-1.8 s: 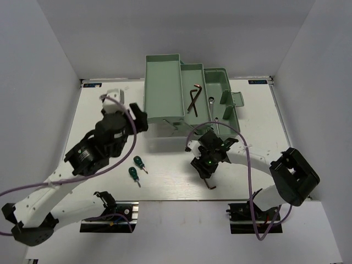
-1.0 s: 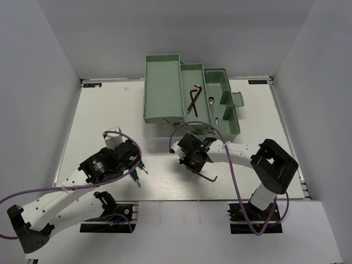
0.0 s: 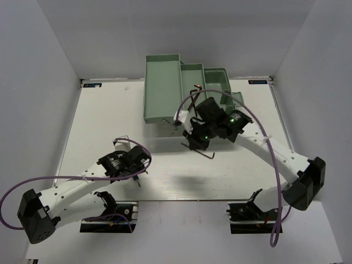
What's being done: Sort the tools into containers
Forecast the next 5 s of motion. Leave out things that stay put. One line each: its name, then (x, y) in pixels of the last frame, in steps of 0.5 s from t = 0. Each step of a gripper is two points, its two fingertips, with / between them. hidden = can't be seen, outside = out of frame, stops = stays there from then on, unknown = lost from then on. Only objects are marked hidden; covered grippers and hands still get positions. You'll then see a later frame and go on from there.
brown hex key: (200, 151) (201, 93) (200, 106) stops
stubby green screwdriver: (134, 175) (134, 175) (134, 175) (139, 167) (158, 139) hidden (167, 100) (158, 101) (155, 104) stops
stubby green screwdriver: (140, 163) (140, 163) (140, 163) hidden (140, 163) (140, 163) (140, 163) hidden (133, 162) (135, 160) (128, 150)
robot's left gripper: (124, 172)/(139, 167) (125, 176)/(138, 171) (126, 178)/(138, 174) (131, 174)/(137, 172) (152, 144)/(158, 144) (166, 92)/(174, 92) (156, 80)/(172, 80) (108, 120)/(125, 116) (98, 156)/(113, 151) (102, 157)/(116, 152) (97, 151)/(110, 149)
robot's right gripper: (190, 148)/(190, 148) (197, 84)/(197, 84) (187, 95)/(196, 94) (202, 112)/(210, 110) (203, 152)/(207, 141) (190, 170)/(190, 170) (169, 172)/(172, 156) (146, 170)/(154, 156) (130, 167)/(141, 154) (132, 160)/(136, 156) (122, 162)/(124, 156)

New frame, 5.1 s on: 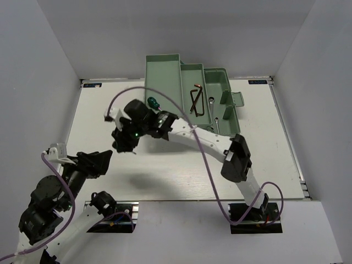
brown hex key: (202, 106) hidden (202, 106) hidden (202, 106) (202, 106) (203, 108) (209, 107) (220, 109) (224, 109) (226, 109)
stubby green screwdriver: (154, 104) (154, 104) (154, 104) (154, 104) (154, 104) (154, 104) (156, 106) (172, 97) (201, 100) stops
stubby green screwdriver: (125, 147) hidden hidden (177, 86) (177, 86) (177, 86) (177, 88) (186, 86) (197, 88) stops
green toolbox with clear lid: (189, 100) (189, 100) (189, 100) (189, 100) (189, 100) (189, 100) (189, 103) (193, 106) (202, 105) (208, 105) (210, 103)
robot's left gripper: (98, 150)/(110, 149) (110, 144)/(123, 141) (127, 143)/(130, 142) (122, 149)/(132, 145) (120, 150)/(131, 146) (121, 151)/(126, 149) (136, 161)/(139, 159) (146, 152)/(151, 148) (152, 143)/(157, 139) (160, 135)/(165, 131) (160, 133)/(165, 129)
robot's right gripper: (118, 150)/(120, 144) (147, 88)/(152, 82) (157, 103)/(162, 93) (166, 152)/(161, 142) (159, 145)/(159, 135) (160, 141)/(160, 141) (160, 144)/(160, 144) (161, 142)/(161, 142) (167, 155)/(169, 142) (175, 156)/(176, 141) (177, 150)/(177, 145)

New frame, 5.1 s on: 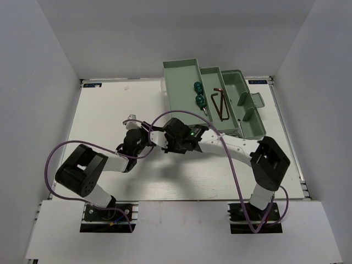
brown hex key: (226, 109) (226, 111) (224, 112) (225, 111) (228, 110) (230, 111) (232, 113) (233, 113) hidden (234, 113) (236, 112)
stubby green screwdriver: (201, 103) (201, 103) (201, 101) (204, 97) (210, 97) (213, 99) (215, 101) (214, 100) (214, 100) (217, 102) (222, 102)
stubby green screwdriver: (199, 89) (199, 89) (200, 87) (203, 84) (208, 83) (211, 85) (212, 87) (212, 87) (212, 87) (213, 87) (218, 87)
robot's left gripper: (160, 132)/(164, 128) (148, 136)/(153, 132) (142, 140)/(148, 136) (148, 144)/(152, 141) (166, 131)/(168, 129) (169, 133)/(170, 130) (169, 133)/(171, 131) (171, 132)/(172, 130) (172, 131)/(173, 129) (173, 131)/(174, 128) (175, 125)/(176, 122)
robot's right gripper: (176, 148)/(176, 146) (173, 149)/(173, 149) (167, 147)/(167, 147) (162, 138)/(163, 137) (167, 140)/(168, 139) (168, 154)/(172, 142) (174, 154)/(172, 137) (177, 155)/(170, 139) (168, 102)/(168, 102) (267, 90)/(273, 88) (261, 107)/(266, 107)

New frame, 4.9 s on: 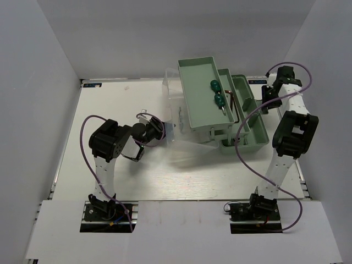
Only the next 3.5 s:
stubby green screwdriver: (220, 102) (230, 102) (236, 109) (232, 111) (226, 112) (224, 111) (225, 111) (227, 111)
stubby green screwdriver: (216, 87) (226, 86) (232, 94) (230, 97) (224, 98) stops
green toolbox with clear lid: (213, 107) (215, 107) (223, 108) (219, 108) (213, 109) (212, 108) (213, 108) (215, 108)
robot's left gripper: (174, 127)/(175, 125) (178, 109)/(179, 107) (207, 92)/(208, 91) (201, 101)/(203, 100) (163, 113)/(172, 112) (166, 129)/(175, 129) (182, 138)/(189, 138) (179, 139)/(188, 139)
robot's right gripper: (262, 108)/(267, 108) (260, 107)/(263, 107) (253, 109)/(255, 109) (243, 113)/(248, 114) (235, 117)/(244, 117) (236, 111)/(247, 112) (235, 109)/(245, 109) (244, 106)/(258, 104)

